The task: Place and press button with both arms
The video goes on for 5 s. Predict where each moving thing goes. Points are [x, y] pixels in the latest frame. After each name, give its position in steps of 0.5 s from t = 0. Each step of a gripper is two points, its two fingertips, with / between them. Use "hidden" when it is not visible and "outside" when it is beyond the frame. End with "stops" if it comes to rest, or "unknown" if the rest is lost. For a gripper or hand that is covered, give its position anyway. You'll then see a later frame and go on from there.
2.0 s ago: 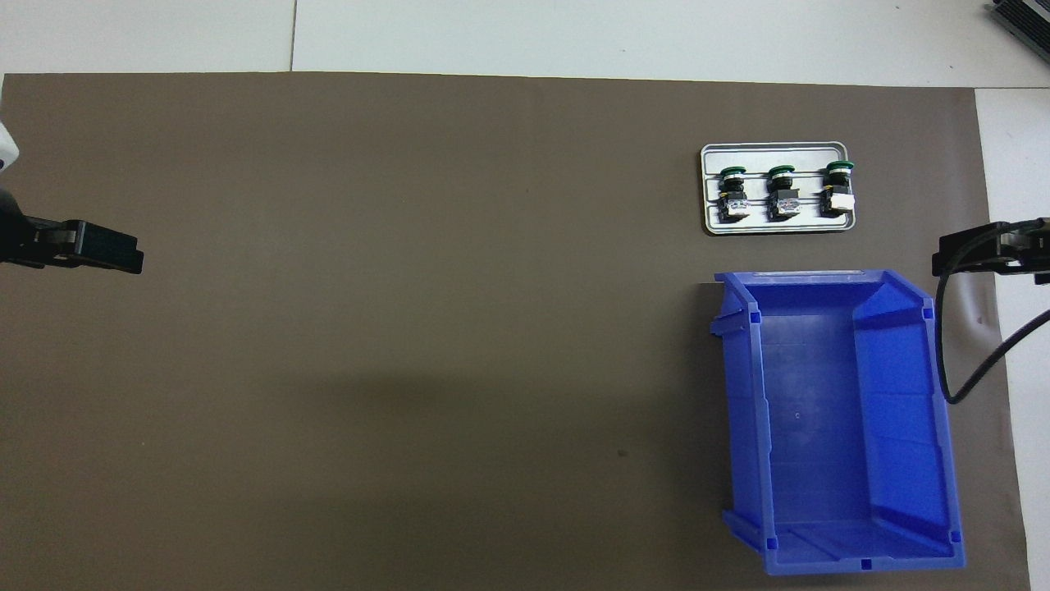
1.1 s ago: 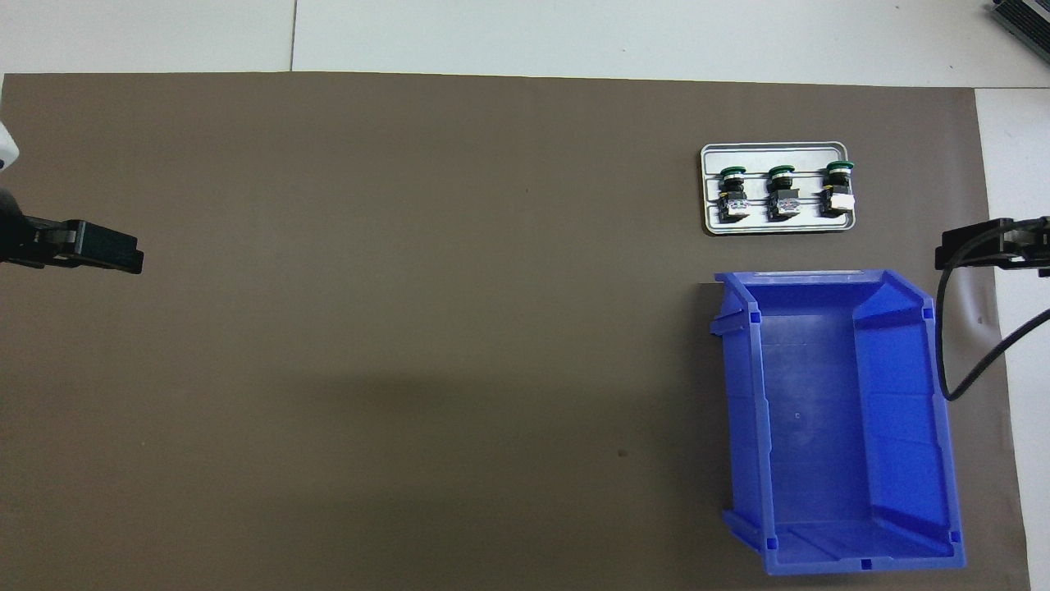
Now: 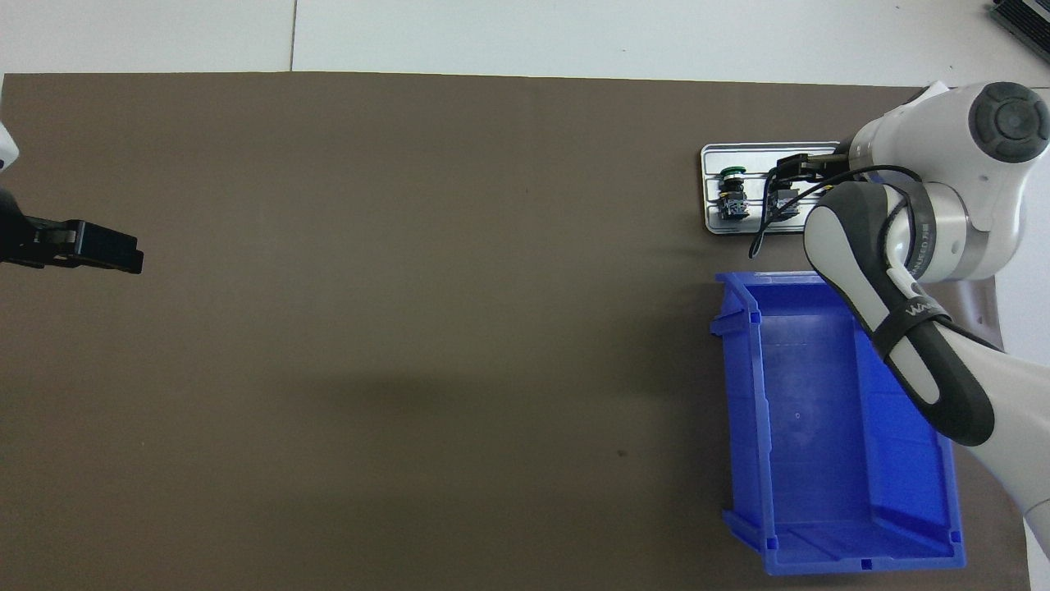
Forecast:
green push button: [783, 192] [783, 192] [784, 189] [819, 136] hidden hidden hidden hidden hidden [494, 323] [494, 323]
robot's left gripper: [132, 261]/[39, 257] [132, 261]/[39, 257] [132, 261]/[39, 257] [132, 261]/[39, 257] [132, 261]/[39, 257] [132, 261]/[39, 257] [132, 261]/[39, 257] [132, 261]/[39, 257] [132, 261]/[39, 257] [132, 261]/[40, 257] [192, 250]/[102, 230]
robot's right gripper: [844, 178]/[784, 176] [815, 189]/[760, 189] [798, 198]/[773, 198] [821, 154]/[794, 148] [654, 183]/[637, 160] [514, 289]/[511, 262] [498, 330]/[497, 304] [496, 337]/[492, 288] [605, 245]/[577, 181] [782, 199]/[721, 156] [966, 245]/[881, 221]

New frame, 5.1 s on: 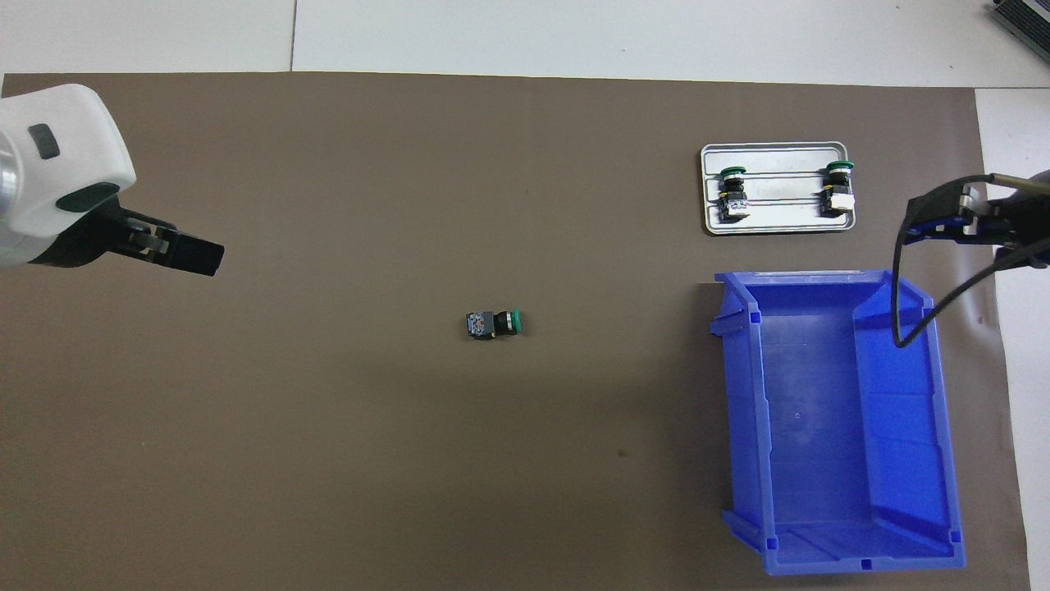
green push button: [494, 323] [494, 323] [494, 323] hidden hidden hidden hidden [423, 272] [404, 271] [423, 291] [425, 311]
robot's left gripper: [213, 254]/[127, 225] [346, 277]/[292, 218] [459, 288]/[428, 231] [514, 328]/[495, 277] [515, 340]/[499, 292] [519, 330]/[511, 307] [482, 297]/[472, 273] [433, 285]/[423, 262] [419, 268]/[407, 246] [441, 294]/[430, 272] [434, 319]/[424, 296]
robot's right gripper: [999, 260]/[911, 237] [1043, 293]/[946, 277] [1041, 292]/[945, 277] [1040, 293]/[943, 282] [1028, 298]/[932, 289] stops

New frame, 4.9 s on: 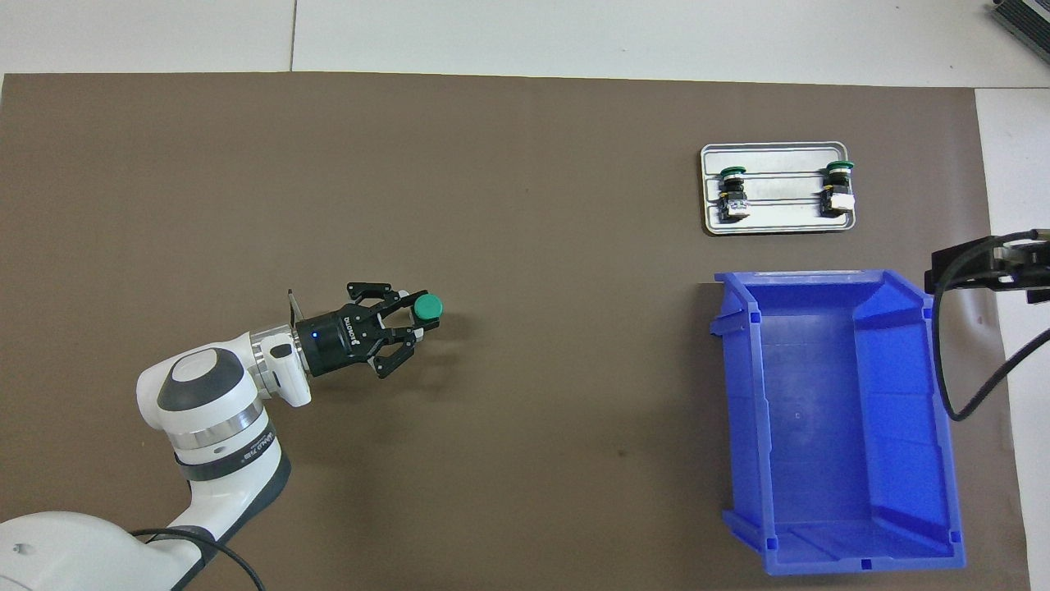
green push button: [427, 309] [413, 331] stops
robot's left gripper: [435, 317]/[426, 294] [417, 338]/[408, 315] [400, 343]/[381, 301] [373, 337]/[362, 304] [356, 309]/[341, 282] [395, 304]/[372, 283] [388, 284]/[362, 265] [391, 290]/[367, 276] [378, 295]/[378, 295] [398, 309]/[397, 309] [413, 319]/[412, 319]
robot's right gripper: [1029, 292]/[933, 283] [1024, 294]/[929, 285] [1025, 294]/[930, 285] [1024, 291]/[929, 282] [1037, 299]/[939, 290] [1037, 299]/[939, 291] [1037, 300]/[939, 291] [1037, 300]/[939, 291] [1042, 297]/[944, 287] [1027, 280]/[932, 270] [1030, 269]/[935, 260]

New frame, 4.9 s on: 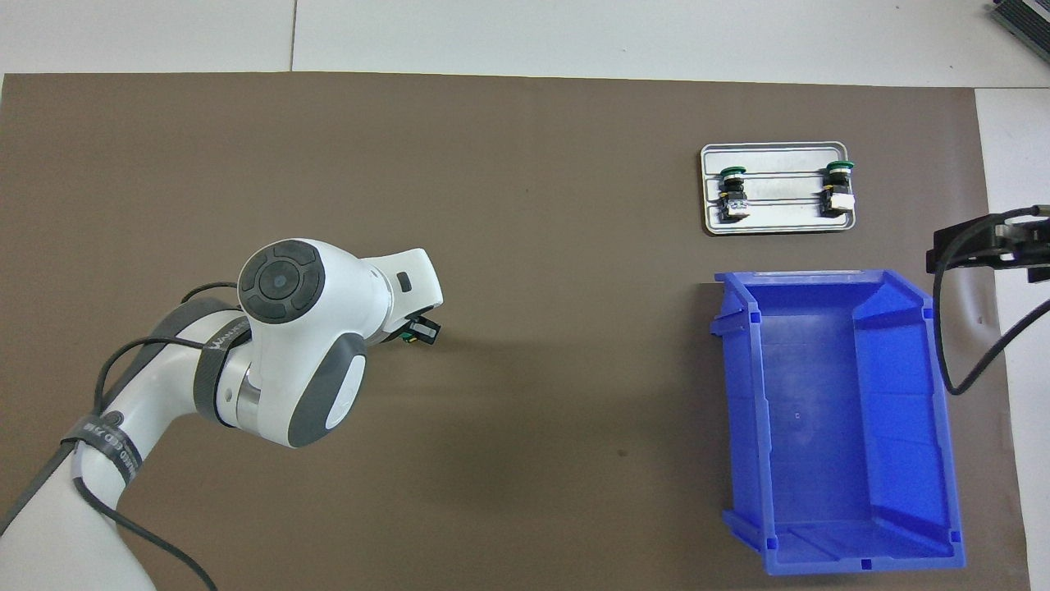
robot's left gripper: [413, 319]/[412, 319] [408, 316]/[407, 316] [362, 294]/[330, 284] [236, 270]/[161, 263] [130, 243]/[39, 239] [123, 241]/[29, 235] [120, 248]/[27, 244] stops
robot's right gripper: [1029, 272]/[934, 263] [1030, 262]/[934, 254] [1028, 262]/[932, 255] [858, 256]/[767, 255] [549, 284]/[474, 297] [444, 315]/[381, 336] [440, 307]/[384, 329] [435, 311]/[381, 333] [427, 312]/[390, 328] [421, 314]/[398, 324] [451, 255]/[425, 262]

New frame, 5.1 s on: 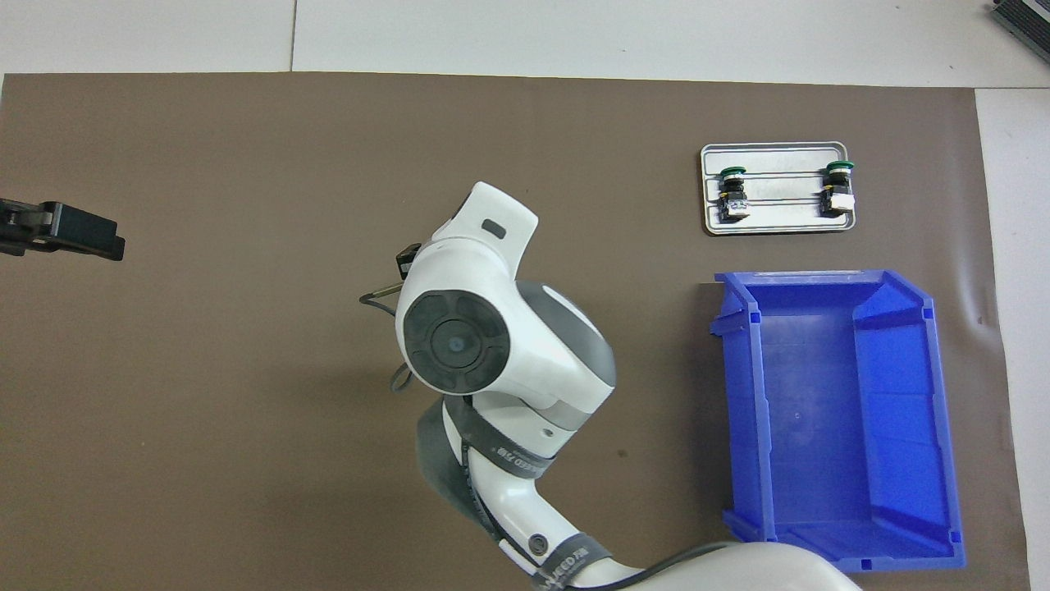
green push button: hidden hidden [858, 302] [845, 319] [824, 347] [813, 356] stops
robot's right gripper: [480, 234]/[452, 240] [697, 208]/[666, 213] [861, 266]/[832, 273] [848, 321]/[822, 326] [827, 346]/[804, 350] [826, 350]/[795, 356] [864, 321]/[803, 328] [949, 290]/[873, 289] outside/[964, 260] [1046, 271]/[950, 272] [1035, 270]/[939, 272]

